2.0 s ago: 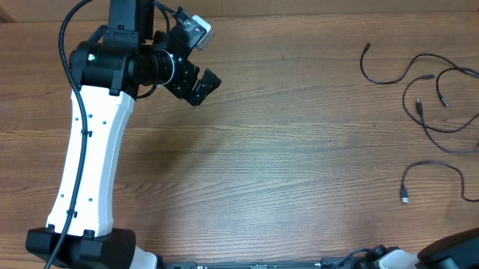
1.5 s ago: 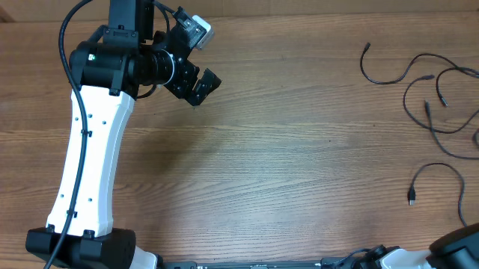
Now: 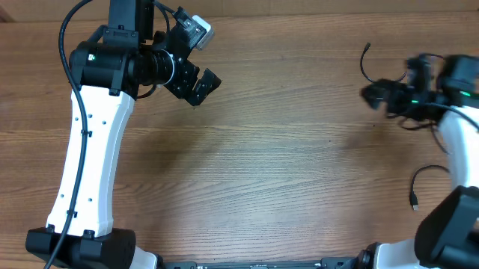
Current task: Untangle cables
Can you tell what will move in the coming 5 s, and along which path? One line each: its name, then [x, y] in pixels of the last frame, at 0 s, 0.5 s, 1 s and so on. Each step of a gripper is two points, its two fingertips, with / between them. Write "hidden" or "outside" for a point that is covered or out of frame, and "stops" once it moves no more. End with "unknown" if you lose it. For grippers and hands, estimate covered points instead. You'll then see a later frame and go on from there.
robot's left gripper: [188, 58]/[219, 83] [188, 58]/[219, 83] [188, 58]/[219, 83] [188, 58]/[219, 83] [188, 58]/[219, 83] [187, 56]/[218, 83] [179, 54]/[215, 88] [173, 63]/[211, 99] [174, 90]/[211, 126] [150, 121]/[196, 146] [138, 142]/[182, 153]
robot's right gripper: [361, 93]/[390, 100] [313, 101]/[342, 98] stops

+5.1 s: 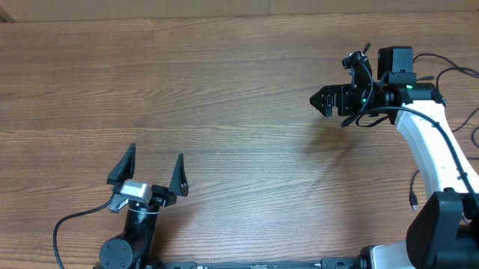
robot's left gripper: [136, 144]/[180, 153] [143, 156]/[182, 160] stops
robot's right gripper: [313, 101]/[342, 98] [313, 101]/[342, 98] [313, 101]/[342, 98] [313, 101]/[342, 98] [313, 101]/[342, 98] [313, 101]/[342, 98] [313, 101]/[342, 98] [314, 102]/[343, 99] [325, 102]/[360, 95] [323, 142]/[358, 131] [320, 170]/[353, 157]

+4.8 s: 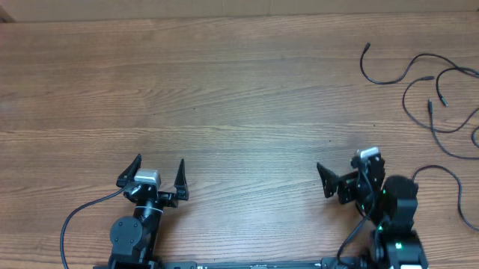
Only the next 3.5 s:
robot's right gripper: [320, 167]/[353, 155] [321, 168]/[355, 155] [327, 162]/[365, 148] [327, 162]/[365, 148] [332, 158]/[371, 148] stops

